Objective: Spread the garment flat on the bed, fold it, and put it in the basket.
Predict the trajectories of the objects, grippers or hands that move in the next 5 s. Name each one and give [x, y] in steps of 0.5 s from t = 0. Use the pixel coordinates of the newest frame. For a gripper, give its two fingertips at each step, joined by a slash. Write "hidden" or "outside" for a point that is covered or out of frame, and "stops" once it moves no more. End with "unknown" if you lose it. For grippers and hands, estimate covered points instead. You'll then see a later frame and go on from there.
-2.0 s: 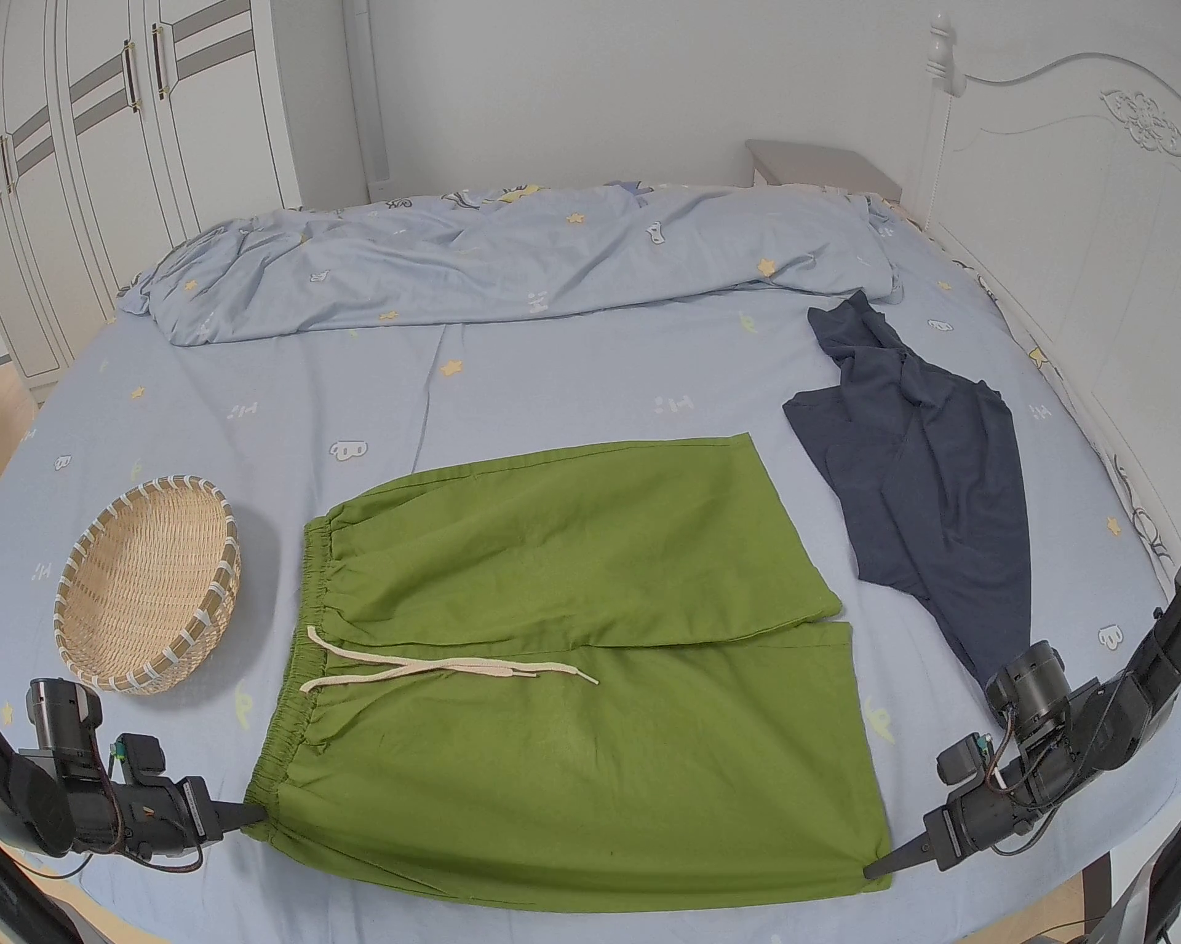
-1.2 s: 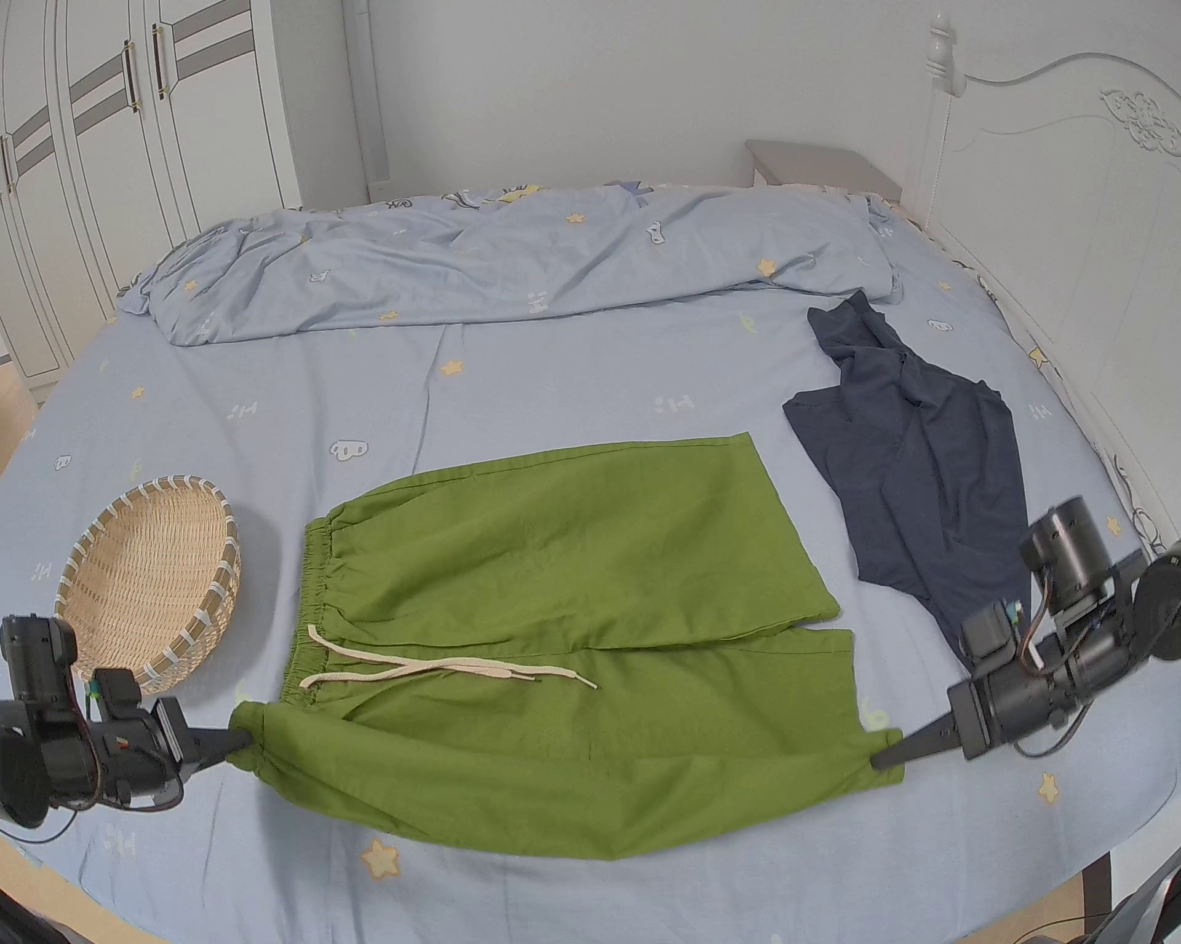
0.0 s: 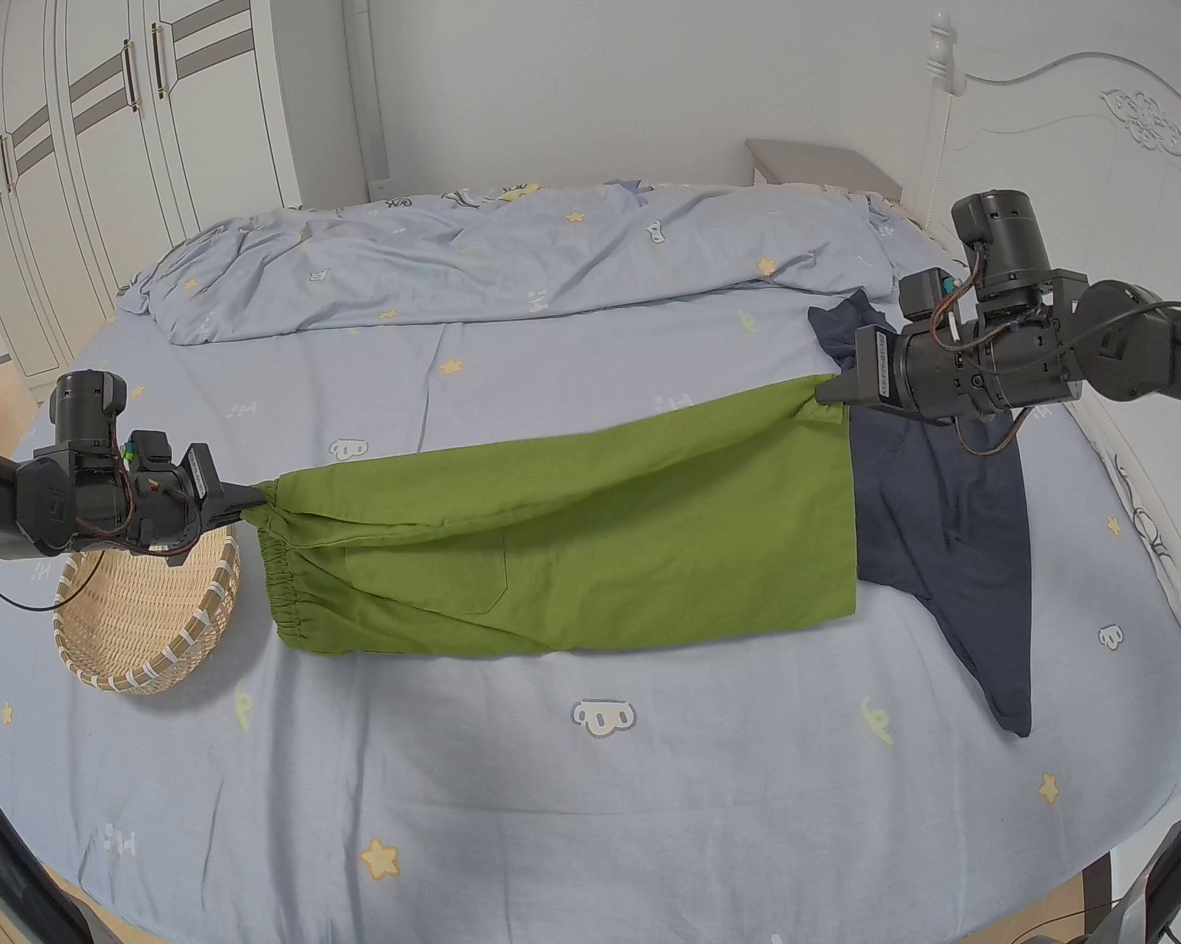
robot's left gripper: [259, 502]/[263, 497] [257, 498]/[261, 493] [259, 508]/[263, 503] [262, 513]/[266, 508] [262, 510]/[267, 505] [271, 497]/[276, 493] [276, 495]/[281, 491] [280, 498]/[284, 494] [286, 506]/[290, 502] [291, 505]/[299, 497] [296, 518]/[342, 469]
robot's right gripper: [820, 393]/[826, 394] [808, 380]/[813, 381] [791, 415]/[797, 416] [807, 446]/[813, 447] [828, 388]/[834, 389] [804, 385]/[809, 385] [785, 397]/[790, 397] [777, 405]/[782, 405] [769, 424]/[774, 424] [758, 435]/[764, 436] [718, 448]/[790, 450]

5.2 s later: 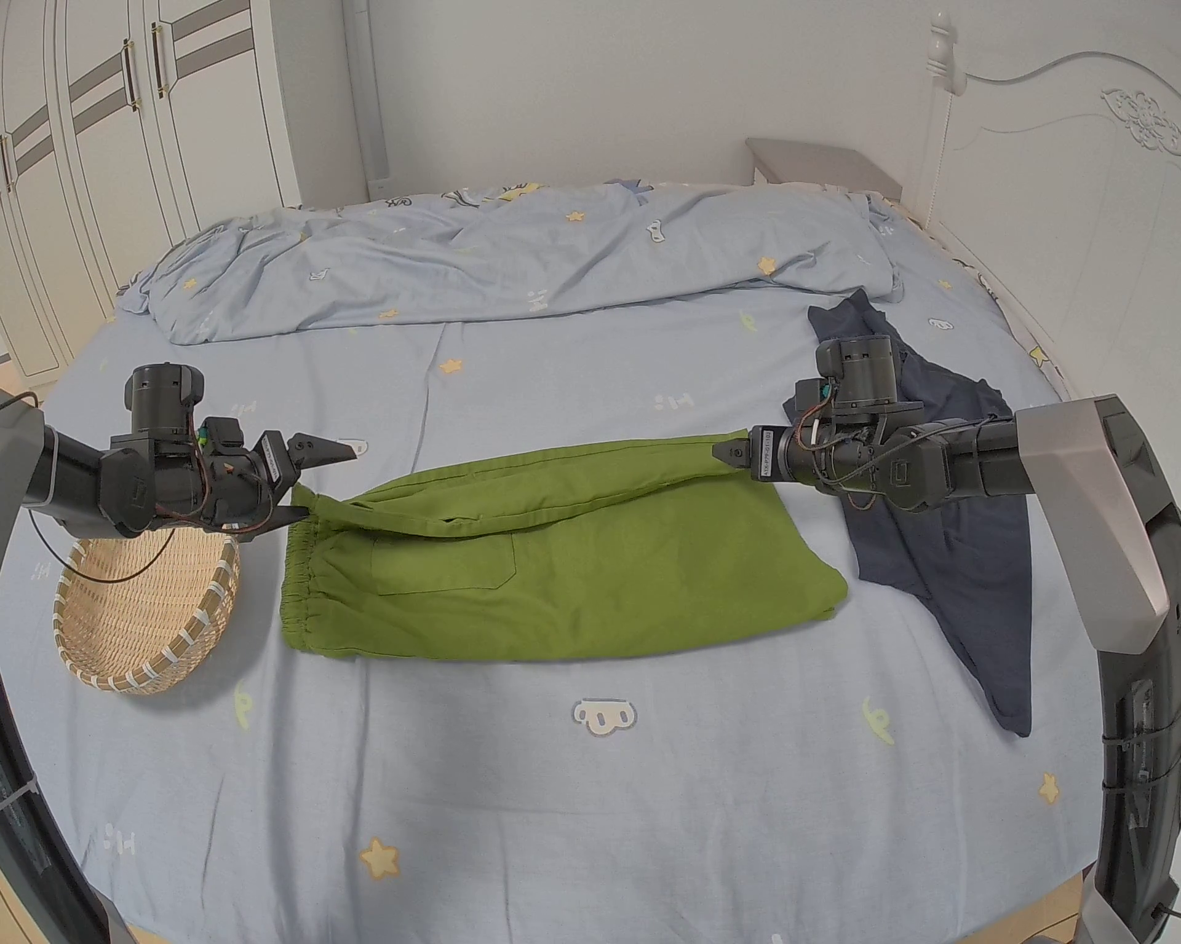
robot's left gripper: [308, 506]/[353, 454] [316, 450]/[355, 393] [298, 445]/[338, 385] [289, 516]/[338, 470] [301, 556]/[350, 516] [306, 565]/[356, 526] [324, 564]/[358, 537] [328, 533]/[335, 528] [322, 522]/[329, 517] stops
robot's right gripper: [718, 449]/[791, 451] [737, 421]/[811, 426] [777, 422]/[850, 437] [840, 456]/[909, 476] [849, 480]/[919, 500] [845, 480]/[915, 499] [843, 483]/[913, 502] [841, 485]/[910, 504] [812, 516]/[870, 538] [789, 541]/[837, 563] [767, 567]/[814, 584]

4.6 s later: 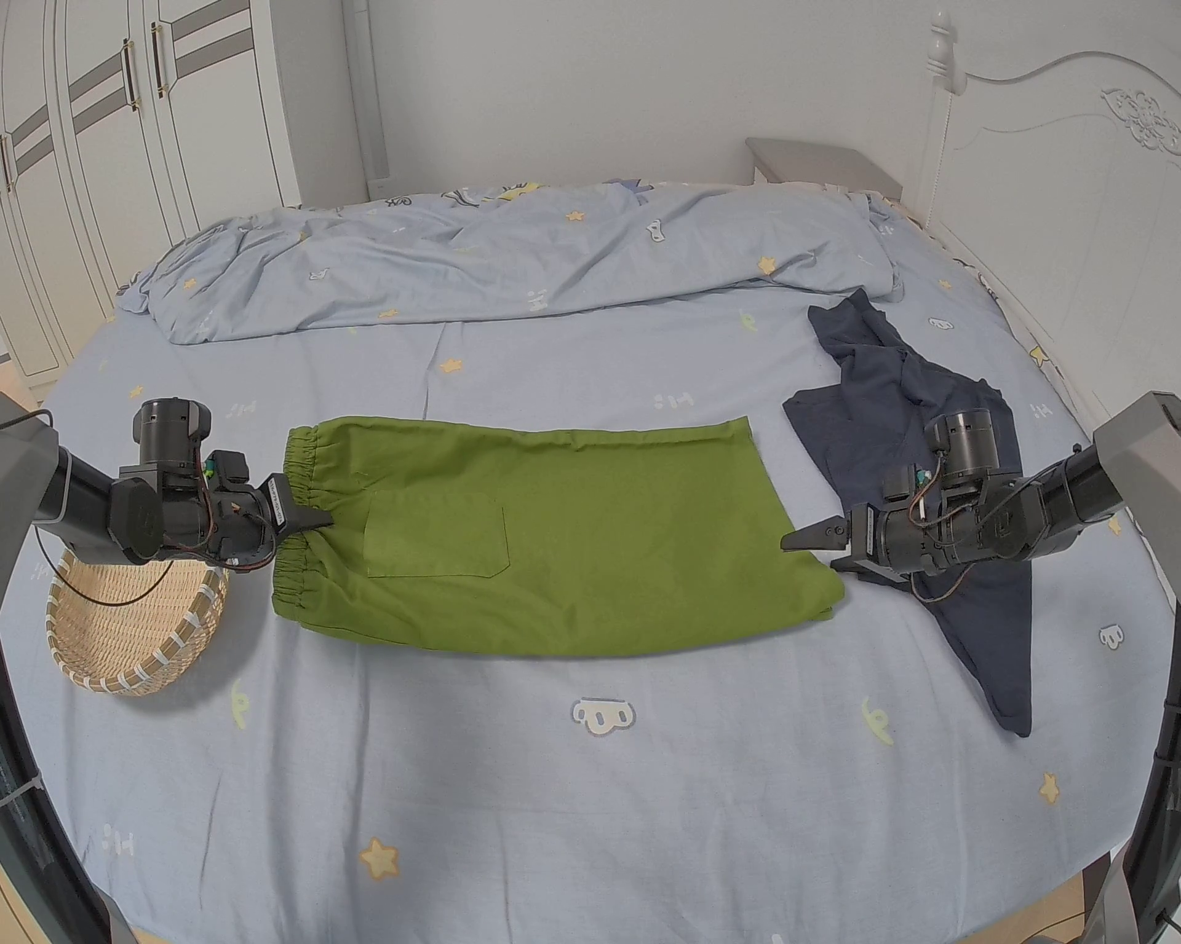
green shorts: [548, 537] [548, 537] [548, 563] [548, 589] [548, 616] [547, 681] [546, 747] [515, 757] [471, 753] [491, 748] [557, 758]
robot's left gripper: [322, 523]/[329, 518] [321, 523]/[328, 517] [322, 524]/[329, 519] [317, 539]/[324, 534] [291, 602]/[299, 597] [274, 715]/[282, 713] [271, 719]/[280, 717] [239, 712]/[248, 710] [179, 667]/[188, 664] [252, 643]/[265, 640] [462, 649]/[482, 643]
robot's right gripper: [784, 544]/[832, 564] [765, 569]/[812, 586] [788, 581]/[792, 582] [803, 564]/[807, 565] [845, 636]/[849, 637] [867, 800]/[871, 799] [848, 814]/[875, 808] [848, 717]/[908, 714] [864, 674]/[933, 671] stops

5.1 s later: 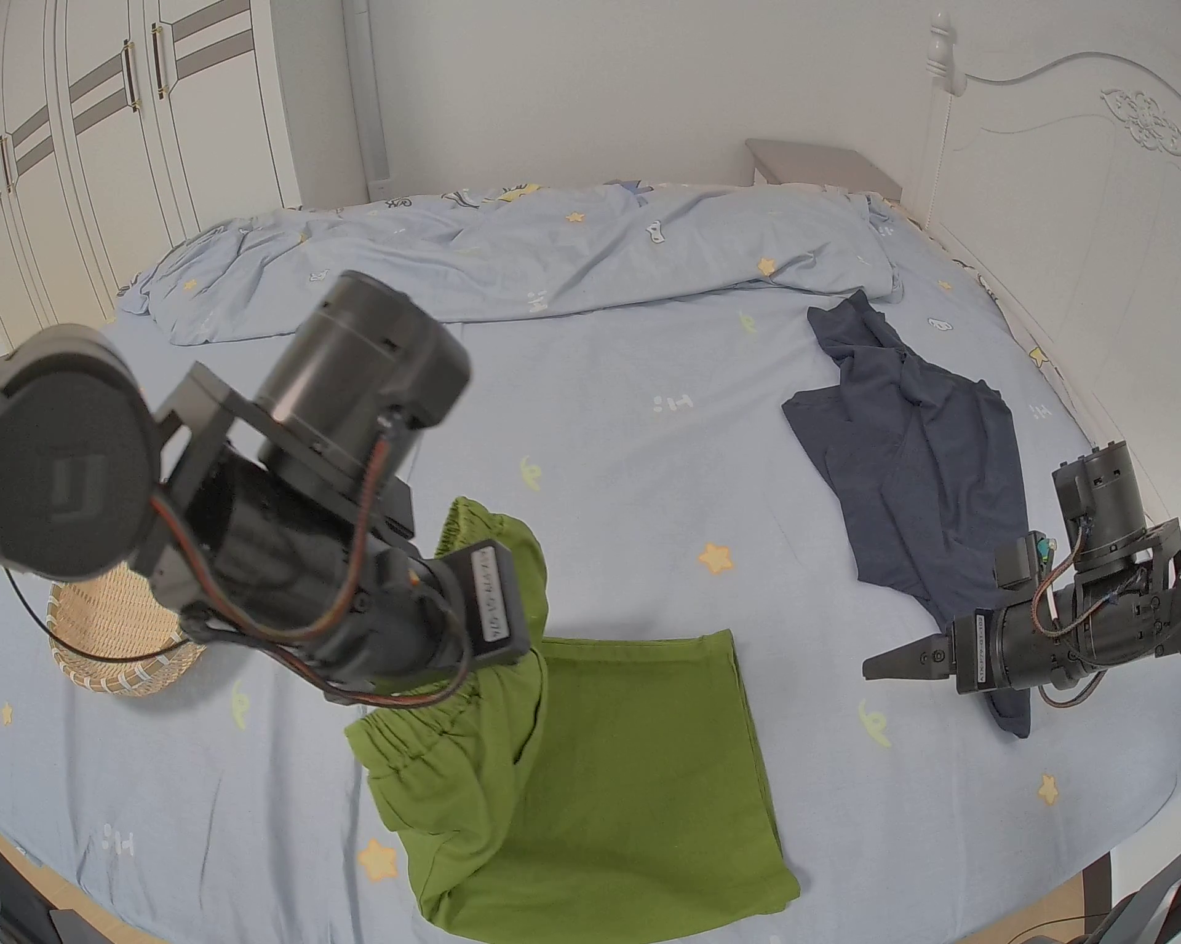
green shorts: [572, 761] [594, 769] [609, 782] [609, 782] [609, 782] [609, 782] [613, 784] [620, 780] [552, 776] [449, 749] [367, 726]
wicker basket: [138, 586] [138, 586] [138, 586] [138, 586] [138, 586] [138, 586] [138, 586] [138, 586] [138, 586] [146, 587] [162, 590]
robot's left gripper: [493, 659]/[513, 652] [589, 688]/[610, 682] [611, 719]/[748, 664] [470, 706]/[581, 651] [427, 752]/[508, 733] [440, 781]/[516, 758] [495, 803]/[569, 779] [534, 786]/[540, 785] [460, 782]/[467, 780] [341, 711]/[347, 710] [324, 685]/[330, 684]
robot's right gripper: [868, 668]/[938, 666] [867, 671]/[937, 669] [864, 675]/[934, 671] [852, 690]/[923, 681] [855, 688]/[925, 677] [850, 695]/[921, 683] [849, 700]/[920, 686] [849, 701]/[920, 687] stops

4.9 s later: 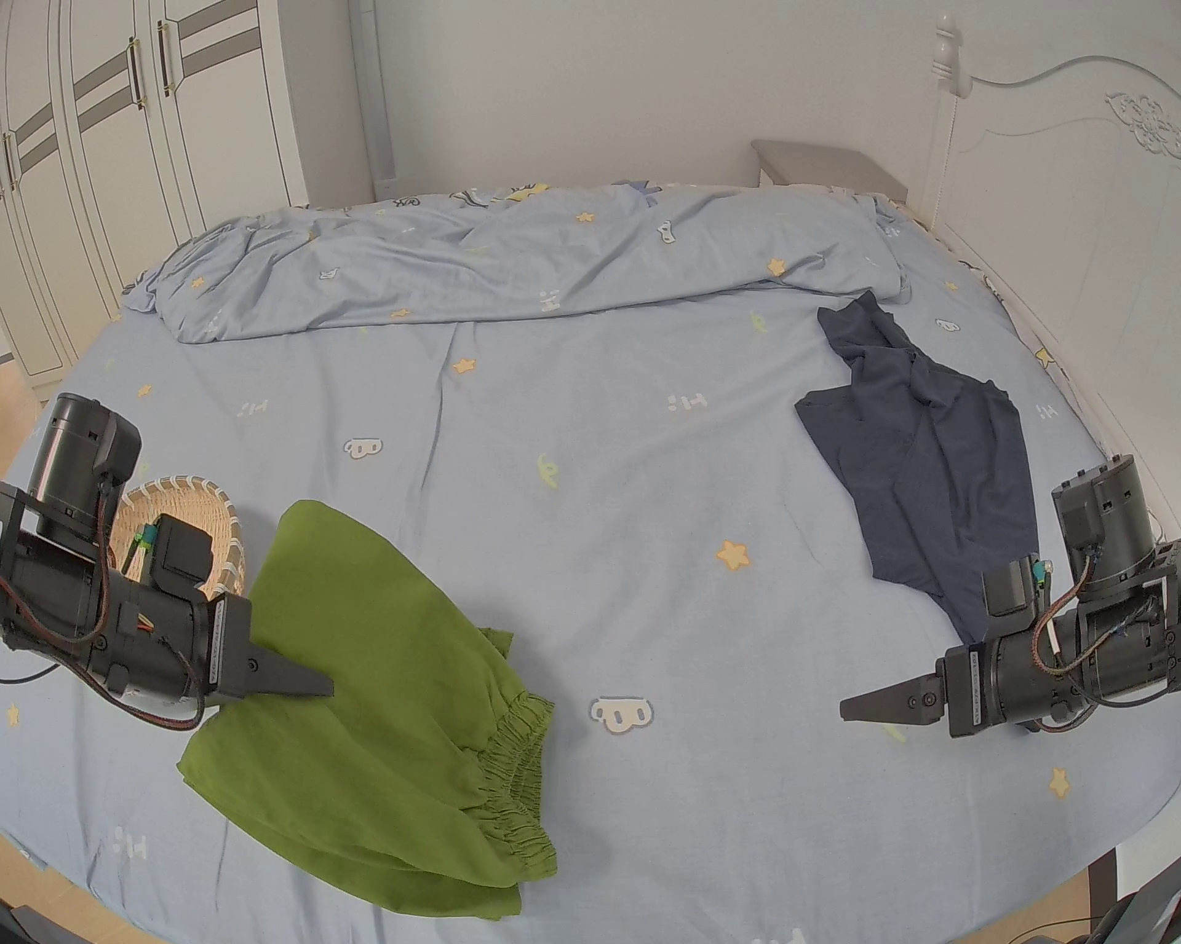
green shorts: [367, 726] [367, 726] [345, 706] [317, 610] [273, 503] [249, 537] [253, 567] [255, 590] [247, 590] stops
wicker basket: [151, 588] [205, 597] [249, 607] stops
robot's left gripper: [324, 685]/[330, 684] [325, 687]/[332, 686] [316, 672]/[323, 674] [284, 553]/[290, 555] [199, 392]/[205, 391] [183, 518]/[188, 517] [196, 619]/[201, 617] [189, 609]/[241, 587] [120, 558]/[187, 533] [26, 585]/[92, 582] [72, 813]/[156, 883]
robot's right gripper: [845, 709]/[916, 692] [845, 708]/[916, 692] [846, 707]/[917, 691] [846, 708]/[917, 692] [845, 712]/[916, 695] [842, 715]/[914, 697] [836, 726]/[908, 705] [836, 728]/[908, 707] [851, 713]/[923, 692] [1009, 739]/[1062, 676] [1095, 824]/[1146, 747]

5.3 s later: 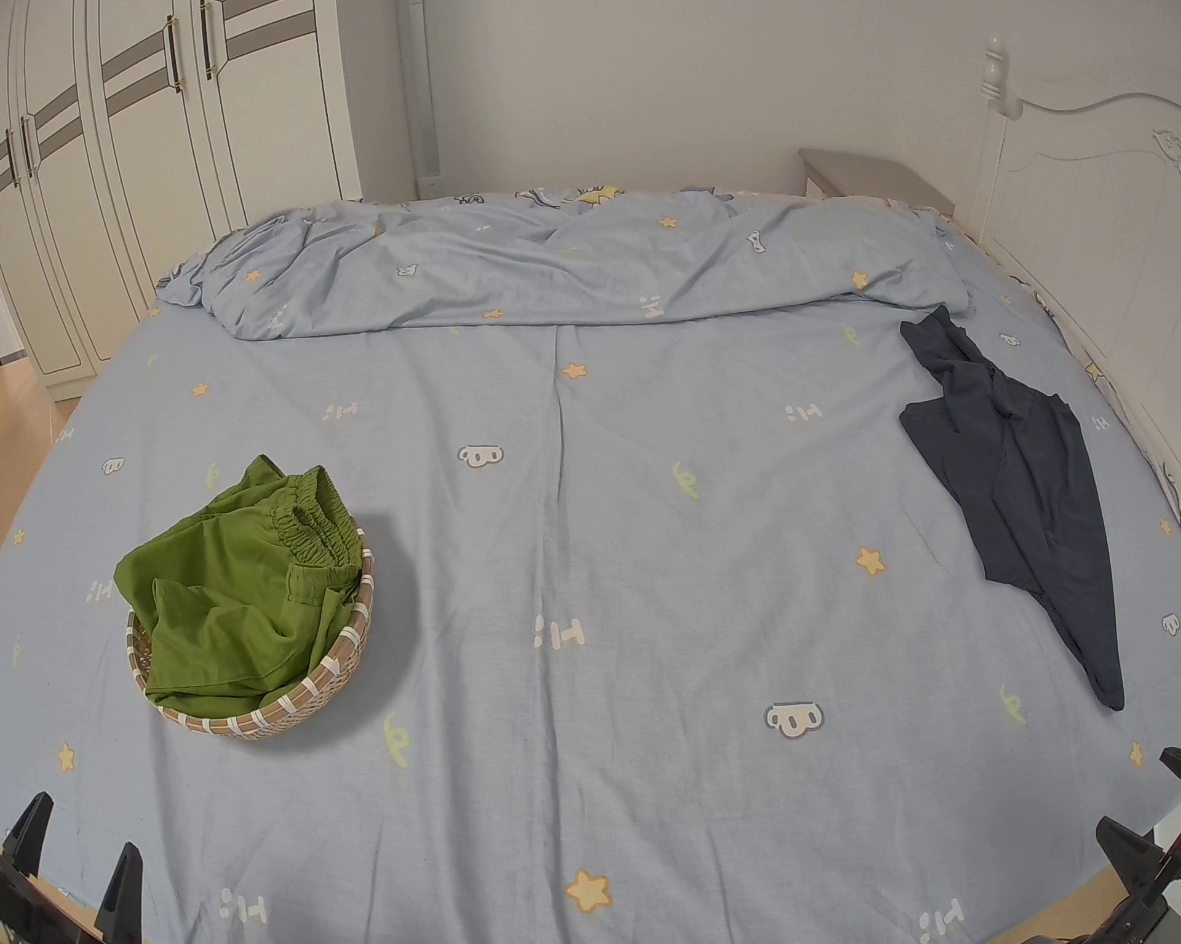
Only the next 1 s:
robot's right gripper: [1100, 821]/[1162, 753] [1110, 781]/[1179, 735] [1083, 803]/[1151, 760]

